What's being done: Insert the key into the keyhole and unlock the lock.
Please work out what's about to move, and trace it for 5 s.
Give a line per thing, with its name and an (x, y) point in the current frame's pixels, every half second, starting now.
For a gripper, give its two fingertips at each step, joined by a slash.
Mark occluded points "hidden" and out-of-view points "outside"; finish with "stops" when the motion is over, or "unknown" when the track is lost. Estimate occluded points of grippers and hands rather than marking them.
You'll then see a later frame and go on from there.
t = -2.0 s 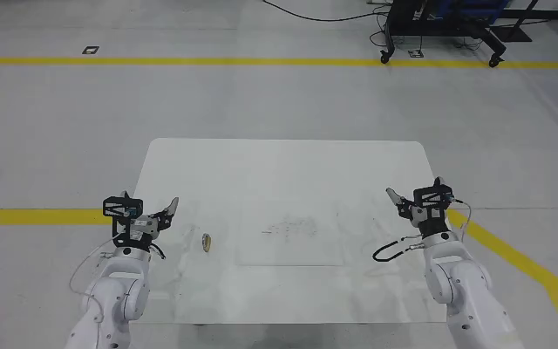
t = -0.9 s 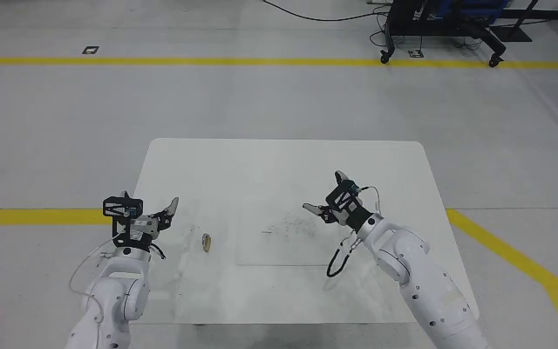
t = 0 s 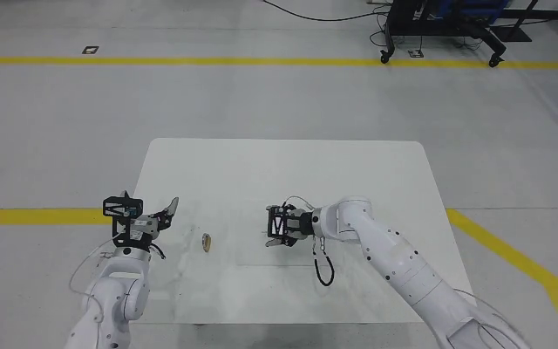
small silver key: (267, 232) hidden hidden hidden hidden hidden (282, 219) (284, 219) (285, 218) (287, 211) (288, 204)
white sheet of paper: (290, 232) (290, 232) (289, 230) (292, 229) (296, 227) (300, 226) (304, 226) (306, 230) stops
robot's left gripper: (126, 194)/(182, 201) (126, 194)/(182, 201) (126, 194)/(182, 201) (126, 194)/(182, 201) (126, 194)/(182, 201) (144, 187)/(198, 198) (221, 173)/(262, 203) (227, 175)/(264, 205) (192, 160)/(241, 186) (213, 177)/(238, 195) (219, 179)/(235, 196)
robot's right gripper: (268, 249)/(271, 206) (263, 238)/(264, 228) (262, 227)/(262, 227) (265, 226)/(265, 226) (269, 219)/(269, 218) (277, 218)/(277, 218) (282, 218)/(282, 217) (283, 218)/(283, 218) (283, 219)/(283, 219) (289, 199)/(289, 199) (290, 197)/(290, 197)

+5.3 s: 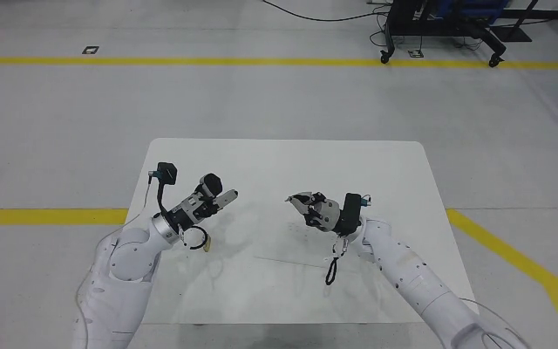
small silver key: (289, 200) (287, 198) (286, 196) (288, 191) (276, 192) (266, 195) (262, 198) (260, 196) (257, 190) (243, 180) (257, 206)
robot's left gripper: (219, 179)/(235, 196) (219, 179)/(235, 196) (219, 179)/(235, 196) (212, 174)/(228, 190) (246, 192)/(240, 216) (255, 196)/(257, 207) (257, 196)/(261, 205) (261, 201)/(261, 201) (255, 194)/(255, 194) (241, 183)/(241, 184) (255, 209)/(255, 210)
robot's right gripper: (290, 197)/(290, 197) (290, 197)/(290, 197) (289, 196)/(289, 196) (292, 184)/(292, 184) (277, 187)/(277, 187) (267, 189)/(267, 189) (264, 192)/(264, 192) (263, 191)/(263, 191) (265, 197)/(263, 188) (271, 205)/(266, 188) (280, 229)/(286, 194)

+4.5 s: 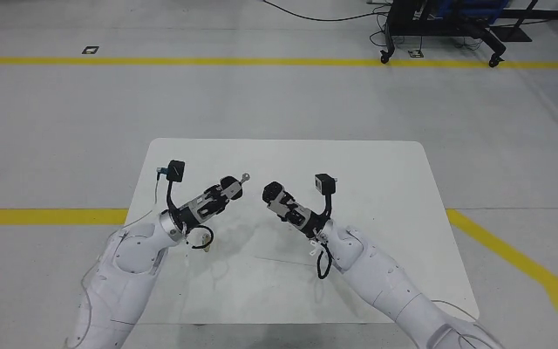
small silver key: (243, 180) (257, 206) (268, 222) (274, 231) (275, 230) (278, 225) (285, 215) (288, 211) stops
robot's left gripper: (241, 183)/(241, 184) (255, 209)/(255, 210) (269, 233)/(269, 233) (271, 233)/(271, 233) (271, 233)/(271, 233) (265, 216)/(272, 238) (258, 211)/(269, 245) (202, 195)/(233, 231) (181, 235)/(221, 263) (197, 234)/(222, 249) (207, 241)/(208, 241)
robot's right gripper: (271, 205)/(266, 188) (280, 229)/(286, 194) (281, 239)/(285, 213) (276, 237)/(279, 220) (274, 230)/(274, 230) (277, 227)/(277, 227) (289, 213)/(289, 212) stops

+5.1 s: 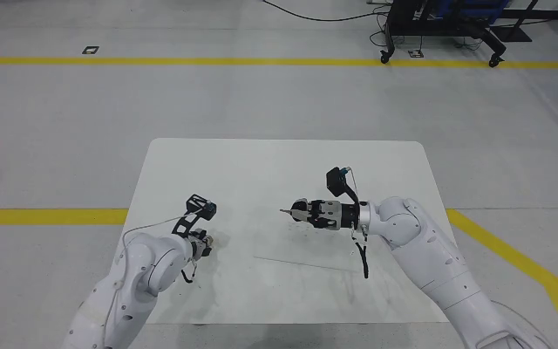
small silver key: (288, 211) (288, 211) (288, 211) (276, 195) (259, 191) (249, 198) (262, 198) (275, 198) (276, 200) (263, 202) (260, 199)
brass padlock: (208, 242) (212, 241) (227, 208) (239, 212) (243, 214) (238, 211) (243, 202) (248, 194) (250, 187) stops
robot's left gripper: (207, 241)/(208, 241) (209, 240)/(210, 241) (225, 205)/(225, 205) (237, 202)/(237, 203) (247, 211)/(247, 211) (240, 202)/(240, 202) (253, 207)/(253, 206) (256, 182)/(256, 182) (254, 177)/(254, 176) stops
robot's right gripper: (289, 213)/(289, 212) (289, 213)/(289, 212) (289, 213)/(289, 212) (281, 209)/(281, 208) (255, 192)/(255, 191) (246, 199)/(246, 198) (247, 196)/(247, 195) (285, 199)/(285, 199) (279, 197)/(278, 197) (261, 207)/(261, 208) (261, 200)/(261, 200)

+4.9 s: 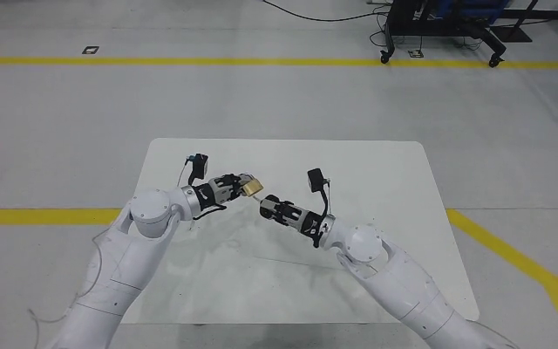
robot's left gripper: (253, 177)/(253, 177) (252, 176)/(253, 176) (254, 178)/(254, 178) (254, 178)/(254, 178) (253, 181)/(253, 181) (256, 185)/(256, 185) (259, 187)/(259, 187) (255, 178)/(255, 178) stops
robot's right gripper: (260, 201)/(260, 202) (263, 195)/(263, 195) (262, 192)/(263, 192) (259, 186)/(264, 191) (259, 182)/(273, 199) (272, 184)/(269, 192) (257, 188)/(257, 188) (260, 190)/(258, 194) (270, 187)/(253, 224) (255, 189)/(248, 204) (246, 197)/(246, 198)

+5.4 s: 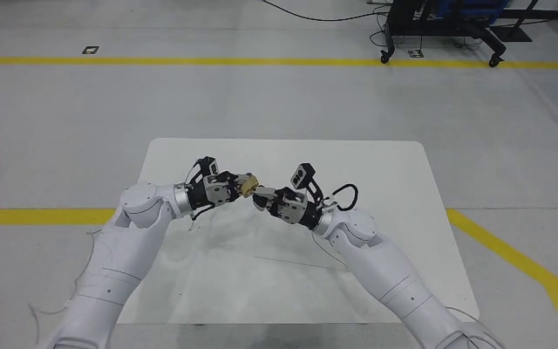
small silver key: (254, 190) (251, 189) (249, 187) (250, 190) (253, 192) (254, 192) (254, 192) (256, 191) (256, 193) (264, 208) (279, 227)
brass padlock: (248, 183) (246, 180) (244, 177) (246, 179) (248, 181) (249, 181) (250, 182) (250, 182) (250, 183) (260, 196) (276, 214)
robot's left gripper: (257, 179)/(257, 179) (255, 173)/(254, 173) (249, 167)/(249, 166) (250, 169)/(250, 169) (254, 173)/(254, 173) (253, 173)/(253, 173) (253, 173)/(253, 173) (253, 174)/(253, 174) (253, 173)/(253, 173) (257, 175)/(257, 175) (291, 219)/(291, 219)
robot's right gripper: (253, 189)/(253, 189) (258, 187)/(258, 187) (252, 195)/(254, 203) (253, 194)/(266, 197) (243, 229)/(277, 188) (248, 213)/(264, 192) (248, 202)/(260, 187) (254, 191)/(255, 191) (259, 191)/(260, 191) (283, 191)/(315, 171) (326, 182)/(359, 167)

